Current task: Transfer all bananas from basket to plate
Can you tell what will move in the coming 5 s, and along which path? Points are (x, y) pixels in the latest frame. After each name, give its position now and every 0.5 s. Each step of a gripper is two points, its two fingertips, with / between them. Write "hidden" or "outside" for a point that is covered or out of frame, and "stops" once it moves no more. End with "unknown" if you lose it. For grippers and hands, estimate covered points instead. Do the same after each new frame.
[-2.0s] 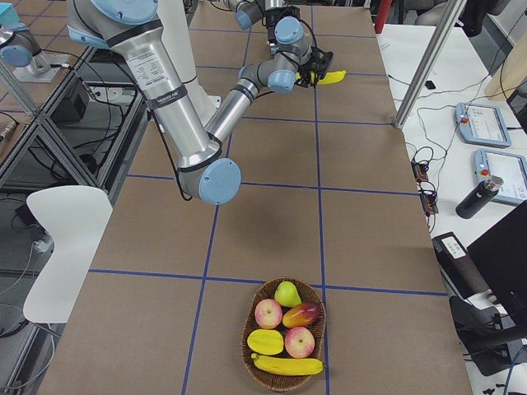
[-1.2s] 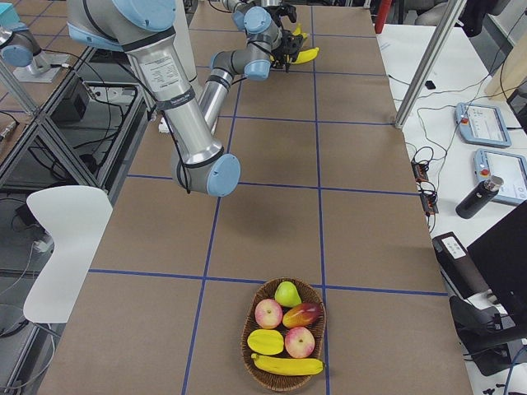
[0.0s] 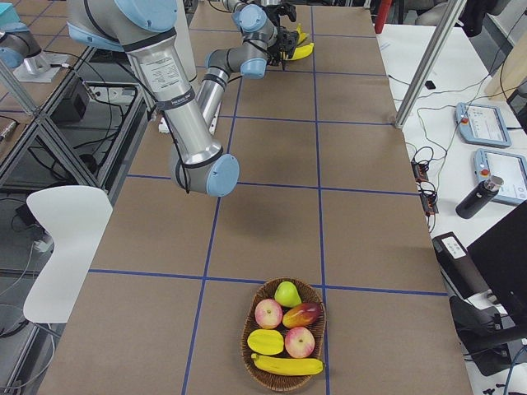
yellow banana: (294, 54) (294, 55) (292, 52) (289, 47) stops
robot's left gripper: (275, 60)/(272, 57) (275, 61)/(272, 58) (274, 60)/(272, 58) (279, 52)/(278, 52) (277, 45)/(278, 46) (280, 41)/(282, 43) (282, 41)/(283, 45) (285, 35)/(287, 42) (290, 25)/(291, 31) stops
robot's right gripper: (286, 50)/(282, 61) (290, 36)/(283, 59) (300, 49)/(293, 72) (317, 92)/(312, 115) (328, 134)/(325, 157) (333, 171)/(334, 196) (334, 188)/(337, 215) (336, 195)/(340, 223) (334, 228)/(343, 258) (315, 285)/(325, 317) (317, 315)/(321, 351)

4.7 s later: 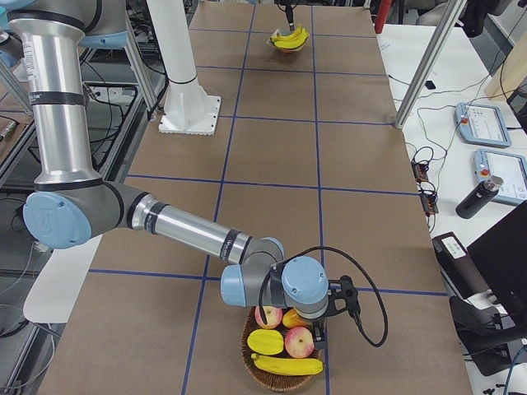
yellow banana: (287, 365) (287, 365) (287, 365) (287, 365) (287, 365) (287, 365) (287, 365) (287, 365) (286, 367) (290, 375) (302, 374)
robot's right gripper: (312, 303)/(320, 337) (321, 333)/(323, 370) (325, 352)/(323, 389) (328, 348)/(322, 383) (324, 350)/(317, 382) (320, 351)/(314, 382) (319, 353)/(314, 378) (316, 358)/(312, 375) (315, 359)/(313, 373) (318, 364)/(316, 378) (333, 372)/(332, 387)

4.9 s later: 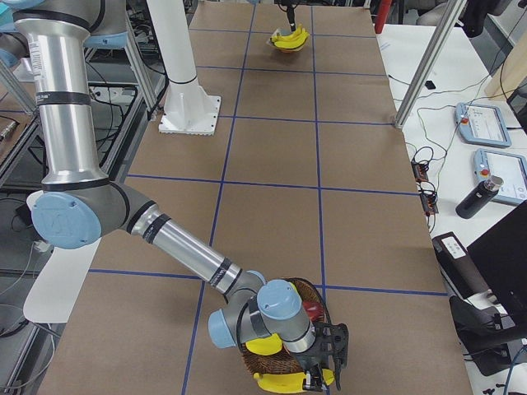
yellow banana: (293, 382) (329, 346) (358, 295) (374, 217) (351, 168) (327, 118) (307, 80) (294, 65) (288, 58) (286, 53) (285, 51)
robot's left gripper: (296, 25)/(296, 30) (296, 26)/(296, 30) (298, 26)/(298, 30) (301, 28)/(300, 31) (302, 36)/(302, 37) (299, 42)/(300, 40) (295, 44)/(295, 40) (293, 45)/(292, 41) (290, 49)/(290, 45) (288, 50)/(287, 46) (288, 52)/(287, 49)
robot's right gripper: (327, 373)/(325, 388) (362, 351)/(360, 366) (397, 293)/(392, 306) (405, 217)/(398, 228) (386, 146)/(379, 154) (353, 98)/(347, 106) (326, 74)/(322, 83) (311, 60)/(308, 69) (303, 51)/(300, 60) (301, 47)/(298, 56) (301, 45)/(297, 54)

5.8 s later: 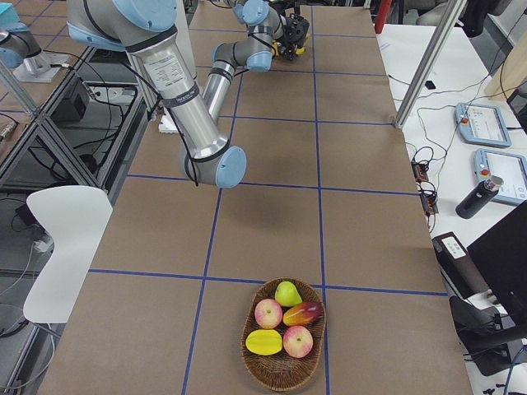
yellow banana: (287, 51) (287, 50) (286, 47) (288, 41) (290, 30) (292, 25) (290, 29) (288, 33) stops
robot's left gripper: (284, 55)/(283, 52) (285, 55)/(284, 54) (293, 49)/(292, 49) (295, 36)/(292, 38) (299, 24)/(295, 28) (302, 21)/(297, 24) (301, 24)/(296, 27) (300, 26)/(292, 29) (300, 24)/(288, 29) (305, 12)/(296, 18) outside
robot's right gripper: (304, 32)/(297, 55) (317, 49)/(309, 72) (331, 100)/(325, 121) (327, 165)/(326, 188) (322, 223)/(327, 250) (316, 249)/(324, 278) (313, 261)/(324, 291) (314, 261)/(324, 291) (314, 262)/(324, 292) (310, 268)/(319, 299) (304, 275)/(312, 306)

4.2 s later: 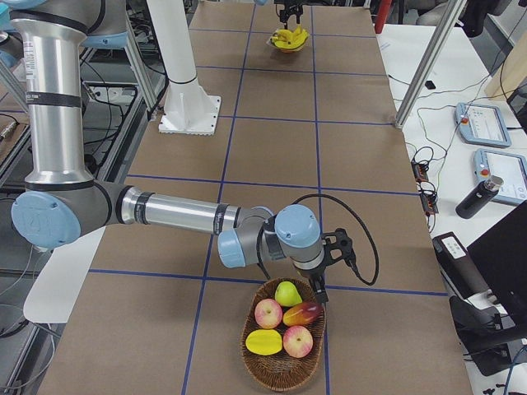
robot's left gripper: (300, 22)/(289, 27) (309, 0)/(301, 7) outside outside outside outside outside outside outside stops
robot's right gripper: (312, 264)/(322, 295) (309, 271)/(317, 302) (301, 279)/(307, 310) (292, 287)/(297, 319) (287, 291)/(291, 322) (283, 271)/(286, 301) (280, 261)/(282, 291) (283, 257)/(285, 287) (289, 252)/(291, 282) stops

